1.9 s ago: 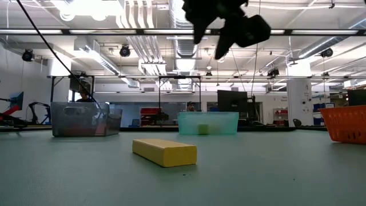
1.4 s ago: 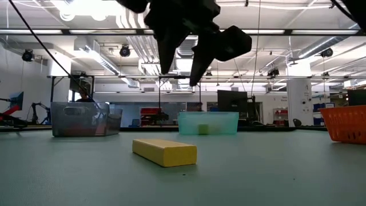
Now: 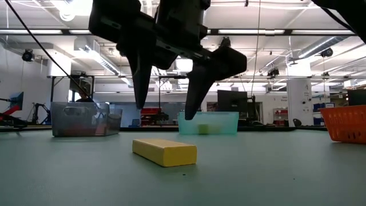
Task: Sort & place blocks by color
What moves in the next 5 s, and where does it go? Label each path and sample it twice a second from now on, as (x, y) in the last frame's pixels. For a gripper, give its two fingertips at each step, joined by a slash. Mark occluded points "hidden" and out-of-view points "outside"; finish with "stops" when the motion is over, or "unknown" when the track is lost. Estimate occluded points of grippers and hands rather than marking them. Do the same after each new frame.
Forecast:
yellow rectangular block: (164, 152) (178, 152) (193, 151) (202, 151) (199, 150) (204, 114) (221, 77) (222, 67) (200, 61) (203, 95) (199, 116)
robot's right gripper: (147, 103)/(189, 114) (149, 143)/(193, 151) (173, 156)/(211, 158) (185, 150)/(219, 149) (184, 149)/(204, 150) (181, 126)/(195, 129) (221, 76)/(228, 80) (218, 70)/(223, 72) (194, 56)/(199, 58) (199, 96)/(203, 97) (191, 111)/(198, 113)

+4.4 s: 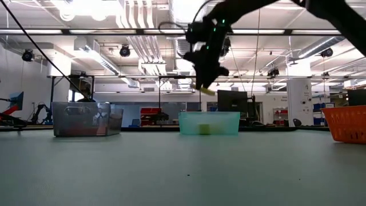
yellow rectangular block: (204, 90) (200, 113) (196, 128) (196, 131) stops
robot's left gripper: outside outside outside outside outside (100, 19)/(100, 17) (96, 33)/(95, 31) (84, 29)/(83, 28) (83, 34)/(82, 32) (85, 41)/(84, 39) (86, 46)/(85, 44)
robot's right gripper: (199, 87)/(202, 88) (191, 111)/(197, 113) (190, 108)/(198, 111) (188, 77)/(194, 81) (174, 18)/(177, 27) (193, 18)/(196, 30) (218, 19)/(217, 30) (253, 8)/(249, 19) (281, 7)/(274, 18) (289, 19)/(282, 27) (286, 38)/(279, 45)

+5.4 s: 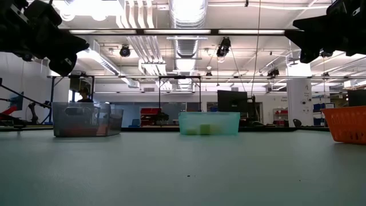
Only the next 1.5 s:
robot's left gripper: (87, 51)/(86, 49) (87, 57)/(86, 55) (88, 61)/(87, 60) (88, 65)/(87, 63)

